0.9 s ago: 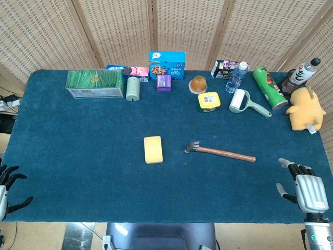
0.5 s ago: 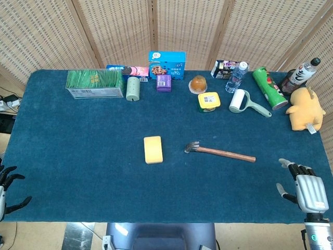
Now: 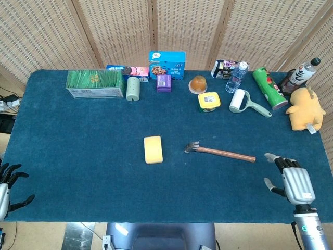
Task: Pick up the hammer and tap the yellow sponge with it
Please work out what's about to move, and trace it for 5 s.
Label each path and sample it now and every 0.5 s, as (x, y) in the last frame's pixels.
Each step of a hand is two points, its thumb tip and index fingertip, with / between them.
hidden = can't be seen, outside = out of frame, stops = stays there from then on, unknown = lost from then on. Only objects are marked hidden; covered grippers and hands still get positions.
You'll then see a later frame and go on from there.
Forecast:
claw hammer with wooden handle: (218, 152) (218, 152) (218, 152) (218, 153) (218, 157) (215, 154) (198, 155) (188, 157) (184, 153) (180, 156) (178, 152)
left robot hand: (34, 195)/(29, 176) (37, 194)/(32, 174) (33, 196)/(28, 176) (28, 198)/(21, 178) (19, 202)/(11, 182) (21, 202)/(14, 182) (23, 203)/(17, 183) stops
right robot hand: (265, 179)/(265, 155) (232, 167)/(227, 143) (221, 161)/(217, 142) (216, 159)/(213, 148) (209, 157)/(209, 149) (202, 153)/(203, 145) (186, 154)/(187, 147) (175, 157)/(174, 150) (171, 154)/(170, 147) (166, 157)/(163, 150) (164, 155)/(163, 148)

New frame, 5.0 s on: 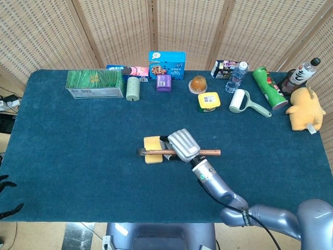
claw hammer with wooden handle: (178, 152) (181, 151) (181, 151) (184, 154) (188, 150) (209, 149) (231, 152) (242, 154) (240, 159) (239, 160) (238, 165)
left robot hand: (23, 204)/(16, 185) (24, 204)/(18, 185) (23, 204)/(17, 185) (23, 204)/(16, 185) (27, 204)/(20, 184) (28, 203)/(23, 184) (31, 203)/(25, 183) (33, 203)/(28, 183) (33, 203)/(28, 183) (33, 201)/(28, 181) (34, 198)/(28, 179)
right robot hand: (164, 155)/(163, 148) (168, 153)/(166, 146) (168, 154)/(167, 146) (173, 156)/(171, 150) (176, 153)/(175, 146) (196, 151)/(196, 145) (217, 154)/(216, 147) (227, 154)/(227, 148) (226, 158)/(219, 128) (227, 156)/(223, 123) (248, 162)/(249, 148)

